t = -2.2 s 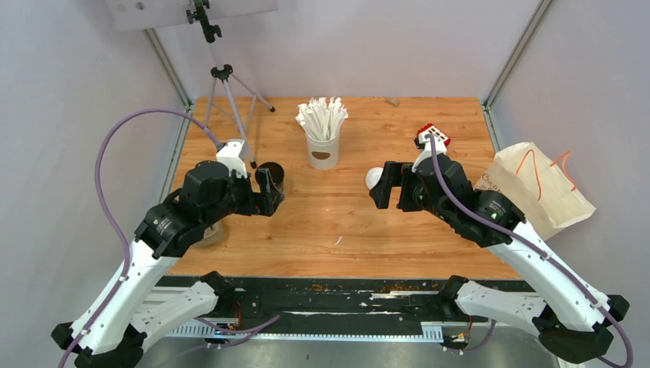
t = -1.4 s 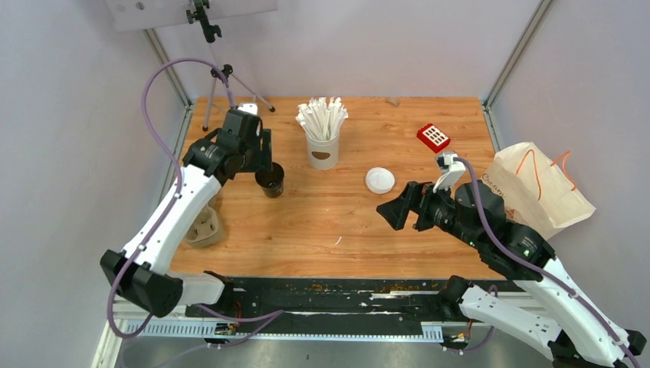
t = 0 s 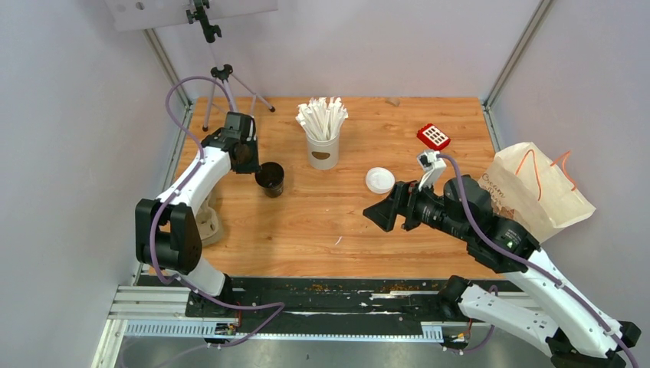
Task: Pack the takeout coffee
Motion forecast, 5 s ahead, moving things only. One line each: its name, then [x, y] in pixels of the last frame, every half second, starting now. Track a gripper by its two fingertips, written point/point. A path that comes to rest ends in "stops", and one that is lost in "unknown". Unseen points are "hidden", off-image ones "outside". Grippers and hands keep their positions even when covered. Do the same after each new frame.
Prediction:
dark translucent cup: [270, 178] [271, 179] [273, 181] [272, 178] [271, 161] [282, 167] [314, 202] [336, 226] [343, 232] stops
robot's left gripper: [251, 171]/[256, 171] [254, 174]/[257, 173] [258, 175]/[258, 175] [258, 173]/[258, 173] [256, 159]/[256, 159] [258, 153]/[258, 153] [297, 200]/[297, 200] [328, 218]/[328, 218] [330, 221]/[333, 222] [304, 195]/[331, 206] [270, 216]/[294, 231]
robot's right gripper: [364, 212]/[385, 205] [368, 211]/[389, 204] [380, 207]/[401, 201] [379, 211]/[401, 206] [380, 214]/[402, 209] [382, 211]/[409, 201] [398, 204]/[428, 192] [399, 213]/[430, 204] [398, 218]/[428, 212] [386, 211]/[417, 206] [378, 187]/[390, 185]

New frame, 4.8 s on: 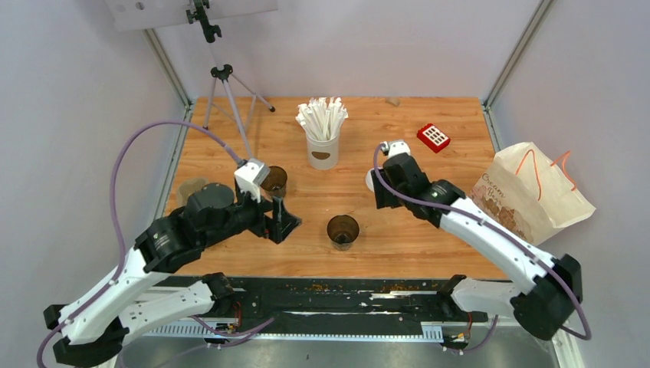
white plastic lid: [380, 180] [380, 180] [380, 180] [382, 178] [381, 181] [375, 184] [370, 188] [330, 201] [312, 204] stops
robot's left gripper: [277, 205]/[302, 219] [268, 222]/[290, 239] [256, 218]/[281, 233] [254, 216]/[280, 230] [255, 216]/[281, 229] [253, 215]/[279, 228] [252, 213]/[278, 226] [271, 199]/[294, 220] [274, 192]/[298, 213] [282, 190]/[305, 213] [295, 190]/[314, 218]
robot's right gripper: [379, 196]/[398, 191] [367, 182]/[377, 180] [362, 175]/[369, 174] [372, 175]/[373, 175] [375, 177]/[376, 177] [375, 182]/[376, 182] [362, 183]/[362, 183] [317, 203]/[318, 203] [311, 198]/[312, 198] [307, 191]/[308, 191] [309, 191]/[309, 192]

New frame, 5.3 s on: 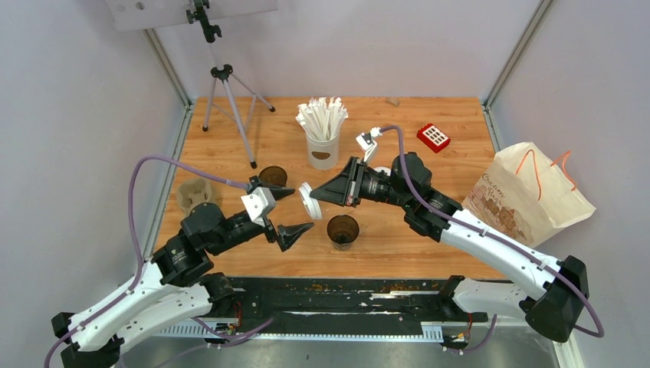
white plastic lid: [310, 201] [310, 203] [310, 204] [309, 202] [322, 212] [339, 221] [347, 225] [342, 226] stops
robot's left gripper: [297, 191]/[314, 221] [300, 189]/[317, 221] [303, 191]/[317, 218] [301, 192]/[316, 216] [309, 205]/[329, 218] [333, 207]/[355, 220] [337, 211]/[357, 227] [336, 214]/[355, 231] stops
robot's right gripper: [310, 193]/[310, 194] [309, 195]/[309, 195] [311, 198]/[312, 198] [314, 200]/[320, 201] [369, 216]/[383, 207] [405, 223]/[424, 213] [420, 222]/[441, 211] stops

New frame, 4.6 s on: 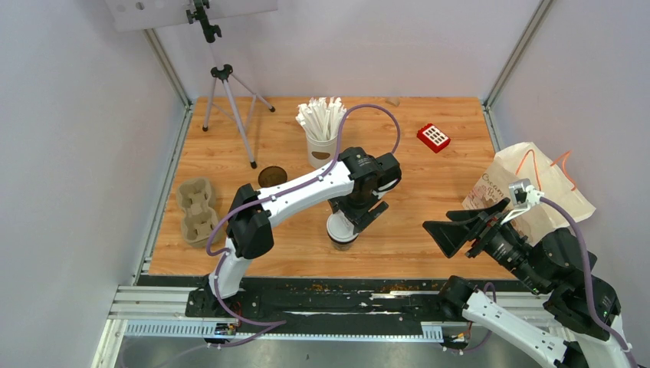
robot's left gripper: [337, 214]/[355, 231] [336, 217]/[354, 235] [335, 217]/[353, 235] [336, 215]/[355, 233] [333, 214]/[352, 234] [332, 213]/[352, 234] [333, 197]/[356, 218] [294, 184]/[320, 197] [304, 207]/[323, 218] [320, 213]/[333, 220] [324, 219]/[332, 224]
robot's right gripper: [423, 222]/[445, 211] [424, 223]/[447, 213] [423, 224]/[447, 213] [422, 224]/[445, 213] [422, 224]/[445, 213] [421, 224]/[445, 213] [413, 227]/[437, 216] [374, 236]/[399, 227] [354, 225]/[368, 219] [353, 223]/[363, 219] [348, 216]/[356, 213]

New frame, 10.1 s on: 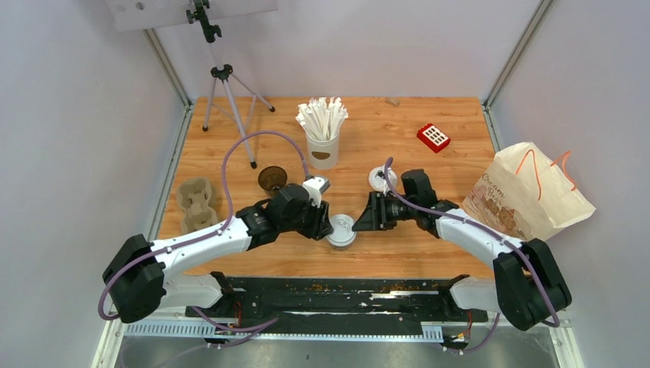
robot's left gripper: [323, 225]/[331, 229] [328, 223]/[336, 229] [335, 222]/[342, 229] [334, 223]/[342, 229] [336, 223]/[343, 229] [328, 226]/[340, 232] [318, 199]/[338, 211] [257, 184]/[285, 198] [245, 202]/[273, 218] stops
robot's right gripper: [352, 227]/[360, 227] [355, 212]/[365, 211] [353, 215]/[360, 216] [353, 220]/[357, 221] [353, 220]/[357, 221] [353, 216]/[361, 217] [350, 216]/[370, 208] [338, 227]/[364, 212] [328, 232]/[353, 213] [329, 236]/[355, 216] [334, 237]/[358, 218]

